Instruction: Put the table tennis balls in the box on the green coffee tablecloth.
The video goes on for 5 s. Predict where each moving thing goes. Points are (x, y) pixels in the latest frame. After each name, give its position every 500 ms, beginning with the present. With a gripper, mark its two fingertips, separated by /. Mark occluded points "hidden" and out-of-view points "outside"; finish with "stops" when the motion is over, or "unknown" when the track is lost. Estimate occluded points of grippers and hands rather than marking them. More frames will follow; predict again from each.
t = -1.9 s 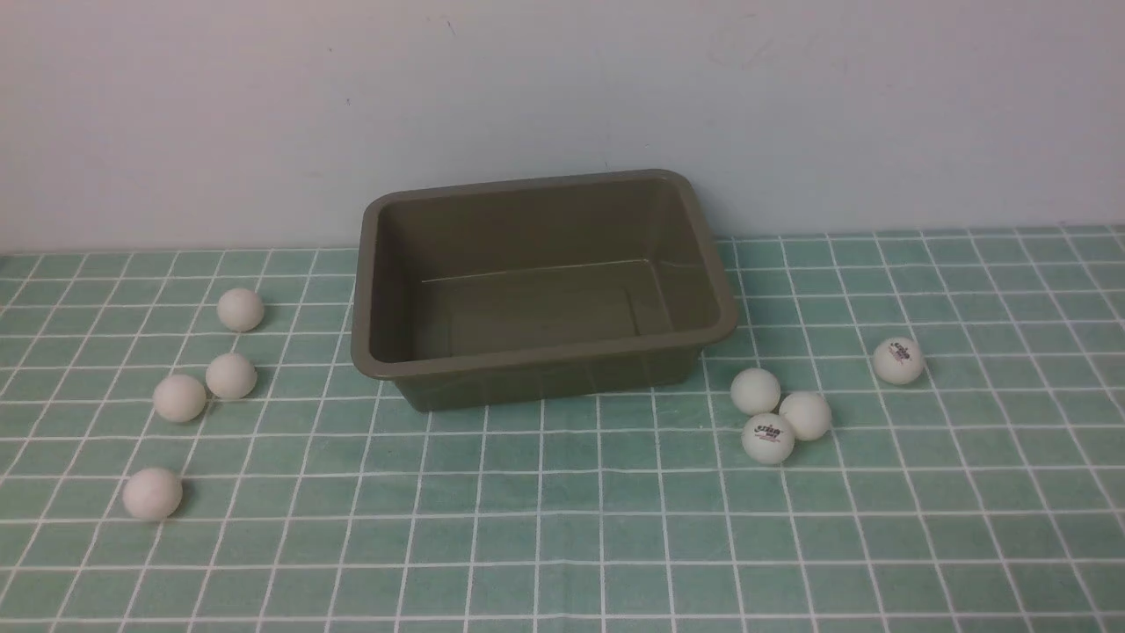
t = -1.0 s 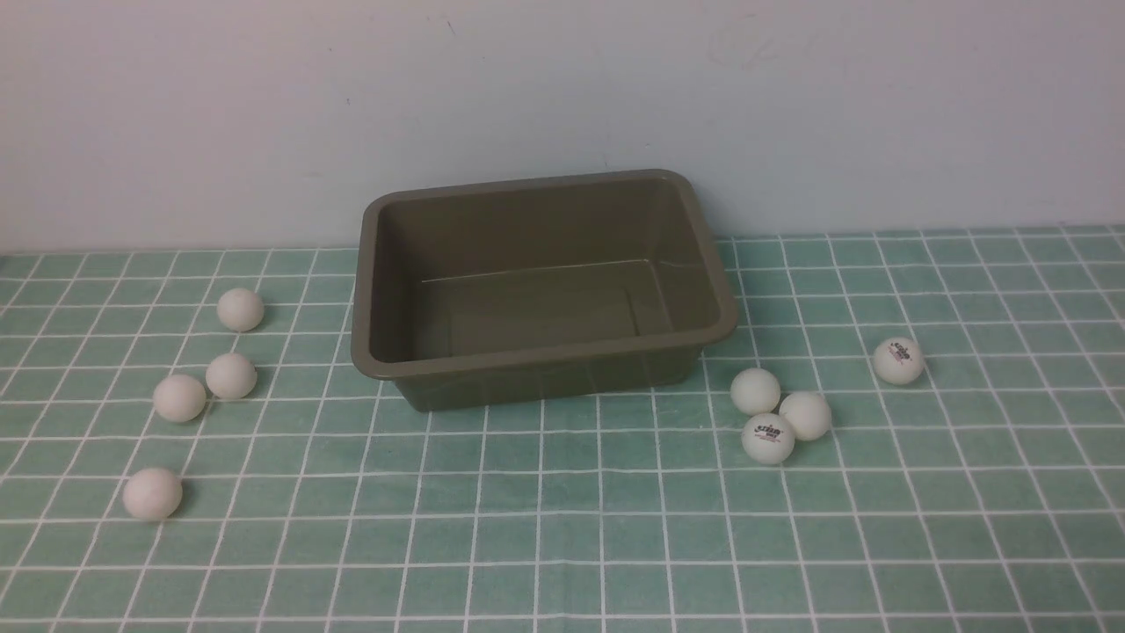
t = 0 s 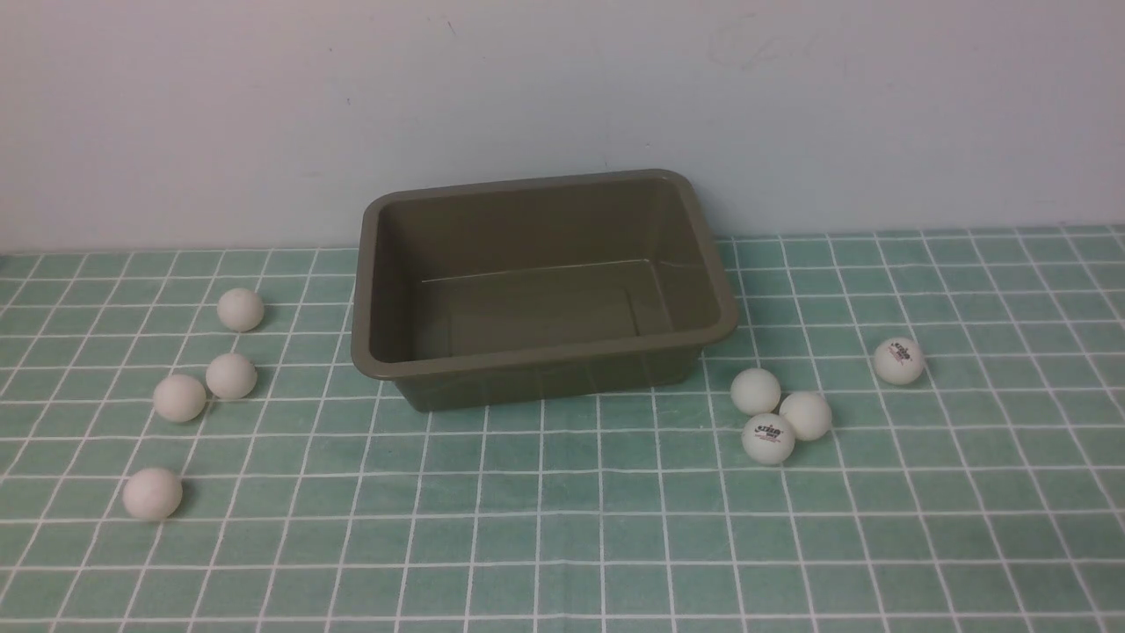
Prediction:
robot's right gripper: outside outside outside outside outside (942, 278)/(943, 278) (923, 289)/(925, 288) (911, 302)/(979, 294) (876, 334)/(948, 325) (869, 368)/(938, 360) (880, 350)/(924, 345)

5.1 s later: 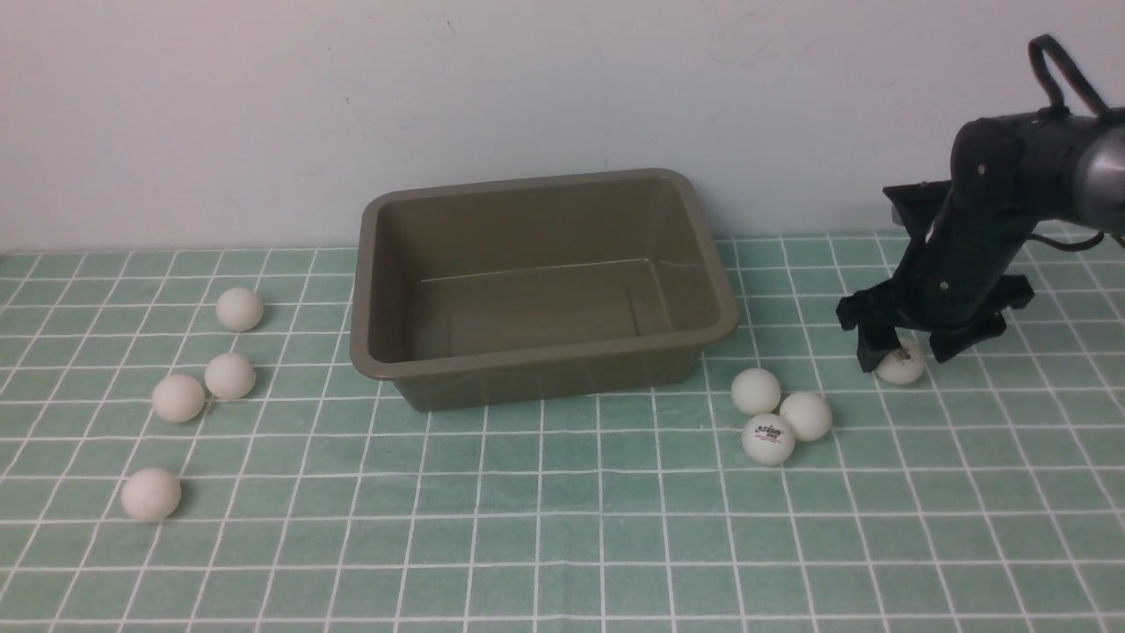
white table tennis ball with logo: (898, 360) (897, 324) (664, 234) hidden (569, 355) (557, 358) stops
white table tennis ball: (805, 415) (805, 415) (805, 415) (805, 415) (805, 415) (805, 415) (805, 415) (806, 416) (819, 422) (735, 284) (618, 236)
white table tennis ball with logo: (768, 438) (768, 438) (768, 438) (768, 438) (768, 438) (768, 438) (768, 438) (751, 441) (735, 444) stops
robot's right gripper: (856, 299)/(899, 296) (615, 266)/(654, 255) (619, 231)/(672, 211) (882, 138)/(958, 118) (838, 378)/(900, 362) (789, 406)/(842, 394) (785, 426)/(834, 413) (801, 436)/(840, 425) (762, 251)/(803, 241) (604, 216)/(641, 204) (584, 270)/(626, 257)

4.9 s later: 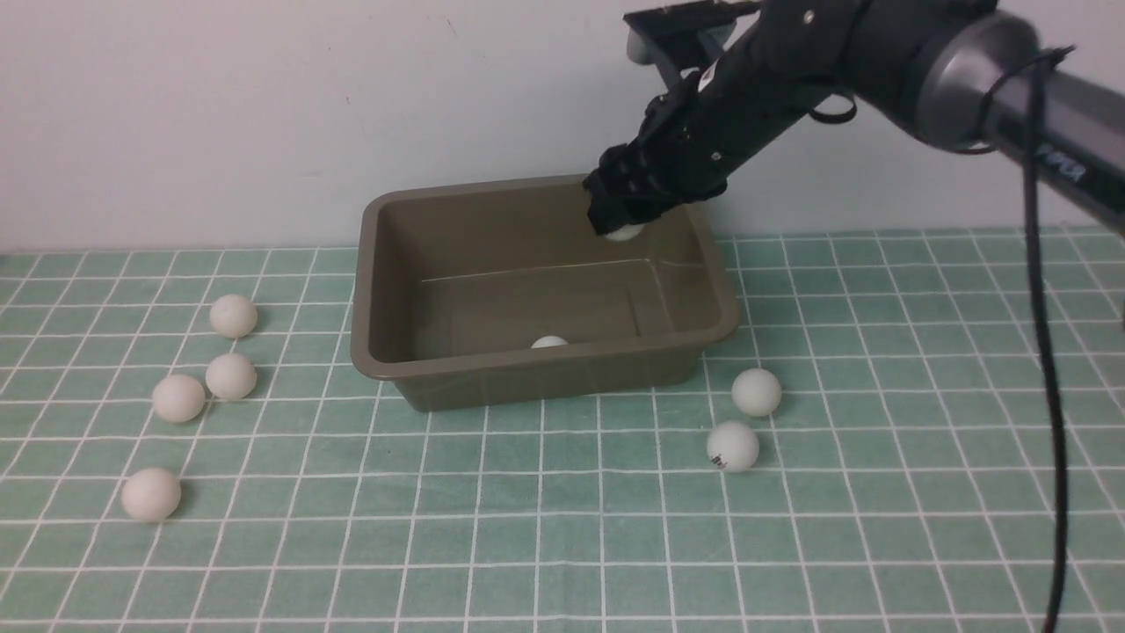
white table tennis ball: (621, 216) (606, 316) (580, 315) (557, 308) stops
white table tennis ball with logo: (733, 447) (737, 445) (740, 443) (740, 443) (740, 443) (741, 443) (744, 444) hidden hidden hidden (601, 318)
robot's right gripper: (586, 264)/(624, 252) (616, 208)/(668, 198) (836, 85)/(904, 80) (807, 395)/(864, 383) (722, 416)/(774, 405) (727, 444)/(780, 434) (722, 433)/(774, 423) (722, 460)/(772, 449) (729, 471)/(775, 460) (615, 247)/(656, 235) (592, 292)/(638, 277)

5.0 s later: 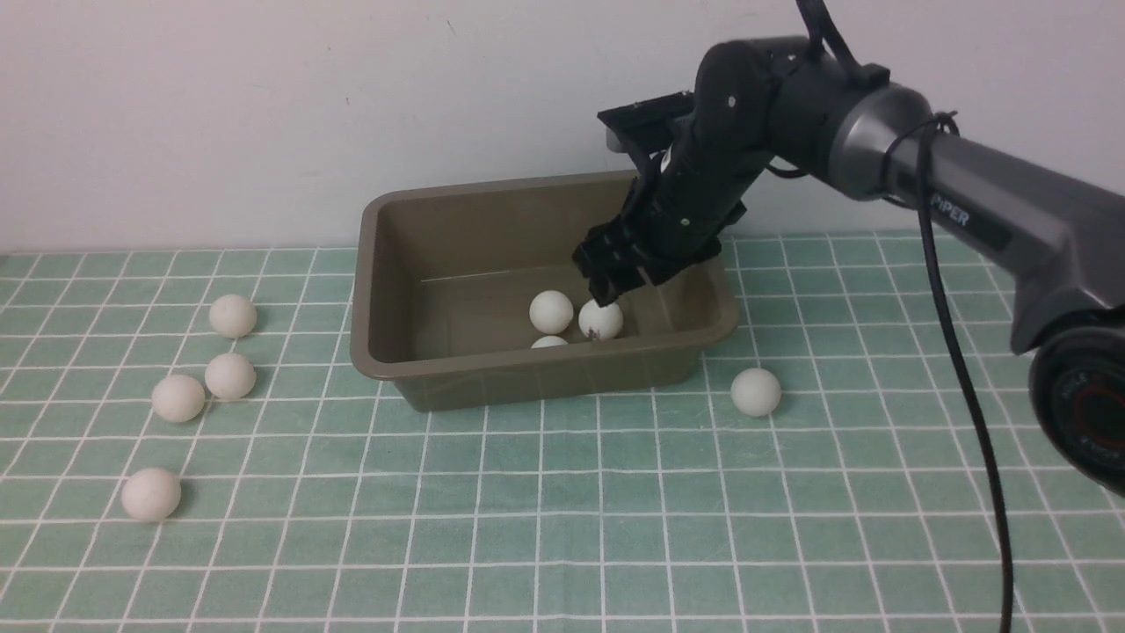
white table tennis ball: (756, 390) (756, 390) (756, 390) (756, 390) (756, 390) (756, 390) (761, 392) (705, 322) (633, 235) (608, 232) (594, 250)
robot's right gripper: (592, 292)/(638, 277) (757, 108)/(809, 70) (930, 277)/(978, 247) (830, 380)/(860, 348) (760, 390)/(784, 352) (749, 385)/(775, 349) (731, 391)/(755, 369) (799, 389)/(822, 367) (612, 195)/(642, 174) (581, 261)/(614, 243) (575, 260)/(617, 236)

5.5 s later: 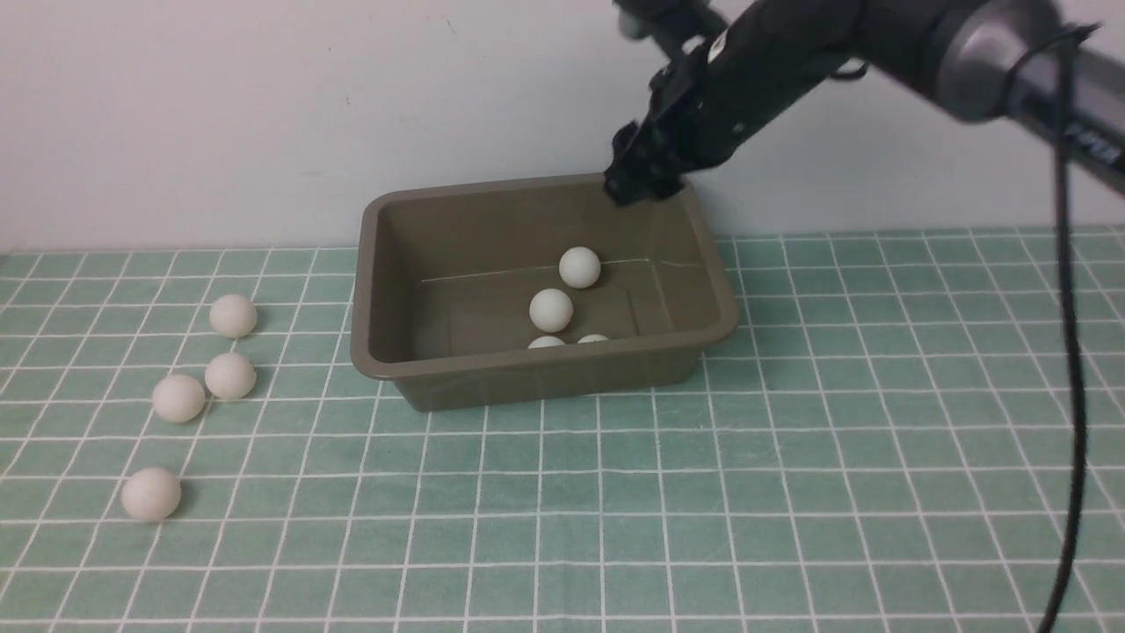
white table tennis ball: (151, 494) (151, 494) (151, 494) (151, 494) (151, 494) (151, 494) (151, 494) (155, 434) (354, 335) (492, 308) (524, 329)
robot's left gripper: outside outside outside (75, 434)/(97, 436) (73, 428)/(165, 442) (82, 493)/(170, 497) (130, 501)/(205, 495) (136, 455)/(185, 449) (366, 242)/(408, 237) (453, 252)/(503, 254) (117, 259)/(187, 265)
robot's right gripper: (624, 187)/(657, 164) outside outside outside outside outside outside stops

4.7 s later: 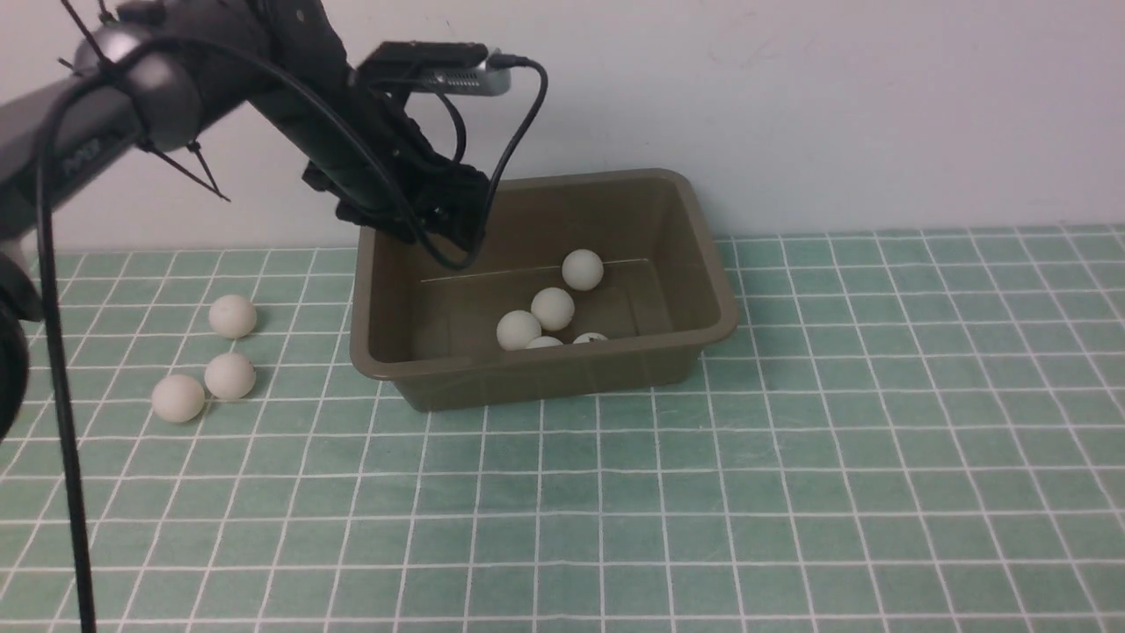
white table tennis ball: (552, 308) (564, 307) (571, 309) (573, 311) (573, 311) (573, 311) (573, 311) (573, 311) (573, 311) (576, 311) (585, 309)
white table tennis ball with logo: (591, 353) (591, 353) (591, 353) (591, 353) (591, 353) (591, 353) (591, 353) (591, 353) (591, 353) (598, 353) (619, 353)
white table tennis ball: (519, 331) (525, 329) (526, 329) (526, 329) (526, 329) (526, 329) (526, 329) (526, 329) (526, 329) (528, 327) (540, 322)
white table tennis ball: (179, 397) (179, 397) (179, 397) (179, 397) (178, 397) (176, 397) (168, 402) (294, 325) (471, 238) (472, 304) (427, 283)
white table tennis ball: (230, 376) (230, 376) (230, 376) (230, 376) (230, 376) (230, 375) (237, 366) (242, 355) (244, 349) (243, 354) (244, 359)
robot's left gripper: (364, 216)/(420, 229) (106, 322)/(174, 321) (159, 377)/(218, 375) (145, 374)/(204, 376) (135, 398)/(195, 396) (155, 411)/(212, 407) (165, 413)/(208, 408) (187, 290)/(230, 277) (488, 254)/(525, 254) (474, 257)/(529, 272) (216, 173)/(287, 178)

